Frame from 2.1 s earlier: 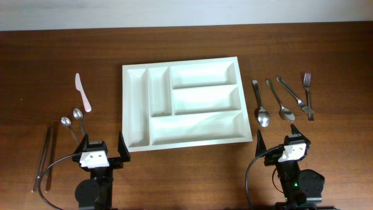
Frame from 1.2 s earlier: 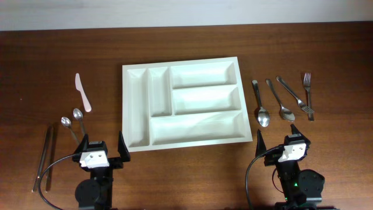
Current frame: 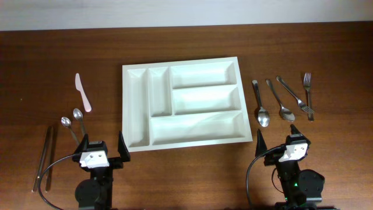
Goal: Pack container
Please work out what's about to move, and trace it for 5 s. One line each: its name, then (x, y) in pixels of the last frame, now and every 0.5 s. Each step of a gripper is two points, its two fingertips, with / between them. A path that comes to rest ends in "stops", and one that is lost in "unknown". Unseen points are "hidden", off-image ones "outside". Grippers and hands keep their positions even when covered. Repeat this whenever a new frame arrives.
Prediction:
robot's right gripper: (259, 130)/(290, 126) (264, 129)/(294, 127) (275, 127)/(308, 128) (277, 116)/(311, 118) (267, 123)/(299, 126) (264, 105)/(293, 110) (263, 95)/(290, 98) (257, 100)/(282, 102) (253, 102)/(275, 104) (255, 102)/(269, 103) (261, 104)/(265, 105)

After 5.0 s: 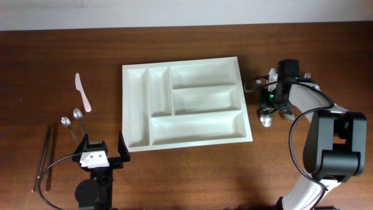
large steel spoon: (263, 104) (265, 104) (271, 84) (249, 68) (210, 78) (208, 88) (206, 97) (205, 101) stops
robot's right gripper: (261, 104)/(265, 105) (264, 105)/(264, 105) (270, 84)/(270, 84) (244, 70)/(244, 70) (213, 80)/(213, 80) (212, 100)/(212, 100) (206, 100)/(210, 89) (210, 67)/(224, 57) (277, 70)/(299, 68) (273, 86)/(290, 85) (265, 98)/(281, 96)

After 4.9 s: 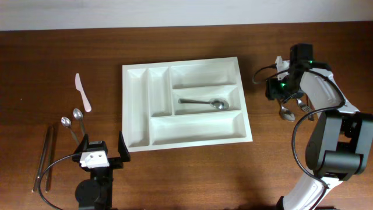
large steel spoon: (280, 101) (280, 101) (280, 101) (281, 101) (282, 98) (282, 94) (276, 79) (245, 74) (218, 83) (210, 96) (211, 106)
robot's right gripper: (266, 95)/(282, 94) (264, 96)/(280, 95) (264, 100)/(279, 99) (273, 105)/(286, 105) (279, 105)/(279, 105) (279, 104)/(279, 104) (279, 83)/(279, 83) (241, 76)/(241, 76) (218, 84)/(218, 84) (213, 101)/(213, 101) (205, 100)/(213, 85)

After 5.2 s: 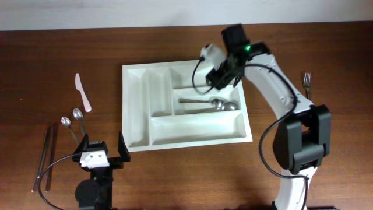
steel fork: hidden (297, 96) (297, 96) (297, 96) (297, 96) (297, 96) (297, 96) (297, 96) (295, 95) (290, 95) (288, 96)
robot's right gripper: (210, 81)/(221, 69) (266, 71)/(284, 65) (286, 89)/(304, 88) (293, 89)/(308, 88) (284, 93)/(304, 91) (281, 96)/(300, 95) (280, 96)/(299, 95) (280, 92)/(300, 90) (279, 96)/(298, 94) (284, 100)/(293, 99) (287, 100)/(287, 100)

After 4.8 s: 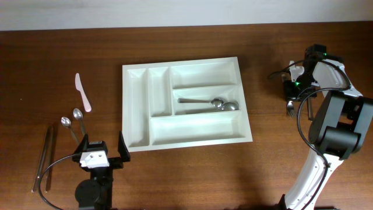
steel fork: (288, 96) (287, 88) (272, 63) (244, 46) (226, 61) (209, 76) (202, 82) stops
robot's right gripper: (287, 100)/(289, 100) (285, 97)/(285, 97) (277, 60)/(277, 60) (227, 49)/(227, 49) (202, 67)/(202, 67) (197, 77)/(200, 62) (203, 62)/(219, 46) (263, 63)/(286, 60) (310, 78)/(334, 84) (301, 93)/(322, 98) (292, 87)/(312, 87)

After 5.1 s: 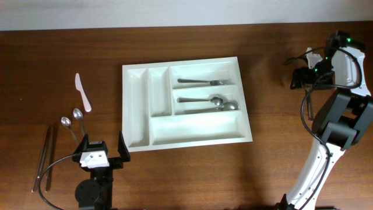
steel fork: (309, 96) (309, 96) (309, 96) (306, 93) (293, 76) (279, 59) (228, 59) (206, 69) (204, 75) stops
robot's right gripper: (292, 87)/(312, 88) (294, 88)/(314, 89) (299, 91)/(312, 92) (305, 91)/(306, 92) (304, 91)/(304, 91) (280, 52)/(280, 52) (216, 55)/(216, 55) (199, 66)/(199, 66) (193, 80)/(199, 57) (201, 57)/(222, 43) (255, 57)/(284, 52)

